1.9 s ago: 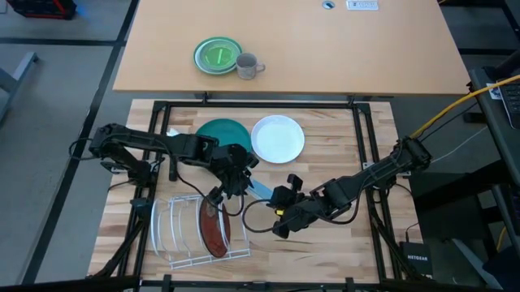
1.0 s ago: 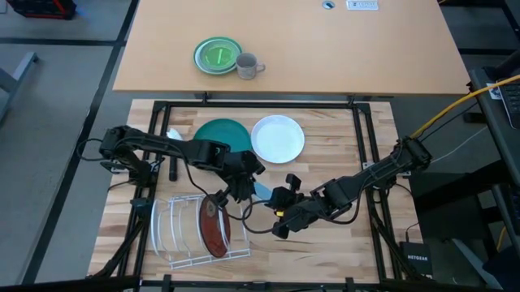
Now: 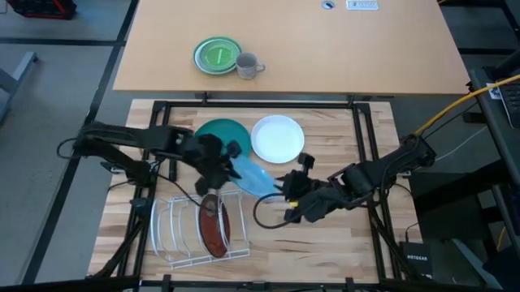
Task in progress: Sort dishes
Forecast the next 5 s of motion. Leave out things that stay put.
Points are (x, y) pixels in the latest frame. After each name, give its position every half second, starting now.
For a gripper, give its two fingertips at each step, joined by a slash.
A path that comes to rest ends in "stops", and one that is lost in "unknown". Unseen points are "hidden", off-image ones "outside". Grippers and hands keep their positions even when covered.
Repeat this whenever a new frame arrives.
light blue plate: (253, 176) (211, 200) (209, 223) (221, 215) (225, 215) (228, 216) (232, 217) stops
robot's left gripper: (239, 179)/(238, 180) (197, 200)/(196, 201) (199, 217)/(197, 217) (211, 211)/(209, 211) (212, 209)/(211, 210) (216, 211)/(214, 212) (222, 213)/(220, 213) stops
robot's right gripper: (275, 184)/(277, 179) (283, 170)/(285, 166) (281, 172)/(283, 167) (275, 177)/(276, 172) (258, 190)/(260, 185) (250, 206)/(251, 203) (244, 213)/(246, 209) stops

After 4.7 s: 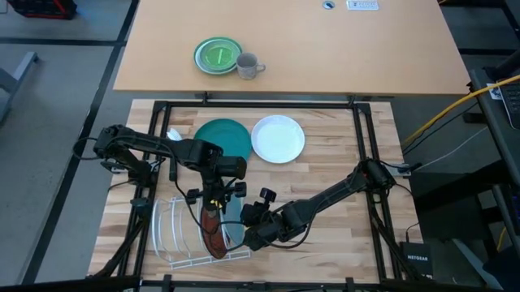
robot's left gripper: (225, 213)/(223, 213) (224, 213)/(223, 213) (228, 213)/(225, 213) (229, 216)/(226, 216) (232, 217)/(228, 218) (235, 216)/(228, 218) (233, 216)/(226, 219) (227, 214)/(219, 217) (224, 209)/(217, 213) (196, 191)/(189, 197) (190, 190)/(184, 196)
robot's right gripper: (244, 212)/(246, 208) (244, 211)/(246, 207) (244, 211)/(246, 207) (243, 211)/(245, 207) (243, 211)/(245, 207) (243, 211)/(244, 208) (243, 212)/(244, 208) (243, 212)/(244, 208) (250, 210)/(252, 206) (269, 183)/(269, 179) (281, 164)/(281, 160)

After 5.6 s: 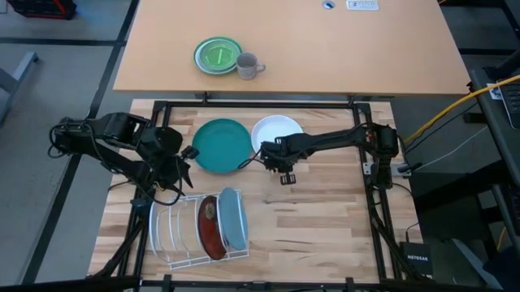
white plate: (278, 139) (278, 138) (278, 137) (278, 136) (277, 136) (277, 135) (276, 135) (272, 139) (266, 143) (260, 144) (258, 145)
robot's left gripper: (191, 188)/(185, 194) (192, 188)/(185, 194) (192, 188)/(185, 194) (192, 188)/(185, 194) (192, 188)/(185, 194) (192, 188)/(185, 194) (192, 188)/(185, 194) (195, 182)/(189, 188) (201, 164)/(197, 171) (200, 147)/(198, 154) (211, 144)/(209, 151)
robot's right gripper: (281, 166)/(281, 163) (280, 163)/(280, 160) (280, 164)/(280, 161) (279, 159)/(279, 156) (278, 160)/(278, 157) (277, 160)/(277, 156) (277, 156)/(277, 156) (273, 157)/(273, 157) (269, 159)/(269, 158) (262, 161)/(262, 160) (260, 162)/(260, 161)

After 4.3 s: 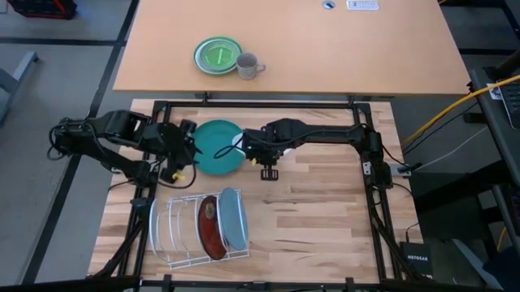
white plate: (261, 144) (259, 145) (256, 146) (250, 147) (245, 146) (242, 144) (242, 144) (235, 142) (228, 140) (219, 136) (207, 136)
robot's left gripper: (202, 154)/(199, 161) (203, 144)/(200, 151) (218, 140)/(214, 151) (232, 144)/(228, 156) (234, 146)/(230, 158) (231, 148)/(230, 150) (230, 147)/(229, 150) (230, 147)/(229, 150) (220, 148)/(219, 151) (214, 142)/(213, 145) (194, 141)/(193, 143)
robot's right gripper: (264, 159)/(264, 159) (260, 161)/(260, 160) (260, 162)/(260, 161) (252, 160)/(252, 160) (245, 161)/(245, 161) (245, 161)/(245, 161) (245, 163)/(245, 160) (244, 163)/(244, 159) (245, 162)/(245, 159) (248, 159)/(247, 155) (257, 133)/(257, 129)

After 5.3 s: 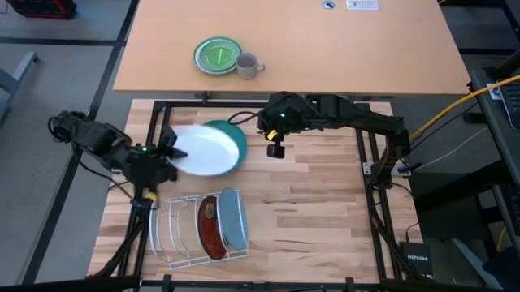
white plate: (202, 150) (177, 194) (173, 212) (169, 229) (168, 240) (174, 239) (180, 235) (182, 231) (186, 228) (189, 224) (190, 222)
robot's left gripper: (187, 154)/(186, 157) (160, 191)/(157, 194) (145, 219)/(142, 220) (149, 226)/(145, 227) (155, 225)/(151, 225) (164, 224)/(160, 224) (171, 221)/(167, 222) (173, 220)/(169, 220) (183, 218)/(177, 220) (182, 215)/(176, 217) (183, 209)/(177, 212)
robot's right gripper: (258, 133)/(258, 129) (257, 133)/(257, 129) (255, 132)/(256, 128) (251, 135)/(252, 131) (247, 142)/(248, 138) stops

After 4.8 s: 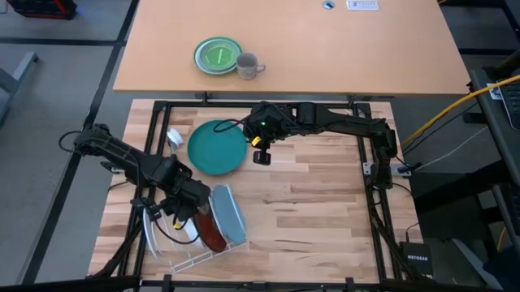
light blue plate: (228, 214) (229, 212) (231, 211) (230, 211) (229, 211) (229, 211) (229, 211) (229, 211) (229, 211) (233, 209) (237, 208)
white wire dish rack: (195, 230) (196, 228) (198, 228) (197, 229) (197, 230) (197, 230) (197, 230) (197, 230) (197, 230) (201, 227) (205, 224)
reddish-brown plate: (209, 223) (210, 221) (211, 220) (211, 221) (210, 221) (210, 221) (210, 221) (210, 221) (210, 221) (214, 219) (219, 217)
robot's left gripper: (183, 210)/(177, 213) (185, 209)/(179, 212) (188, 210)/(182, 213) (190, 213)/(180, 218) (185, 212)/(177, 216) (179, 212)/(173, 216) (174, 216)/(169, 219) (165, 214)/(163, 216) (145, 230)/(145, 230) (148, 230)/(148, 230) (153, 213)/(153, 213)
robot's right gripper: (248, 142)/(248, 138) (247, 142)/(248, 138) (247, 142)/(248, 138) (247, 142)/(248, 138) (247, 142)/(248, 138) (247, 142)/(248, 138) (247, 142)/(248, 139) (240, 163)/(240, 159) (240, 167)/(239, 163) stops

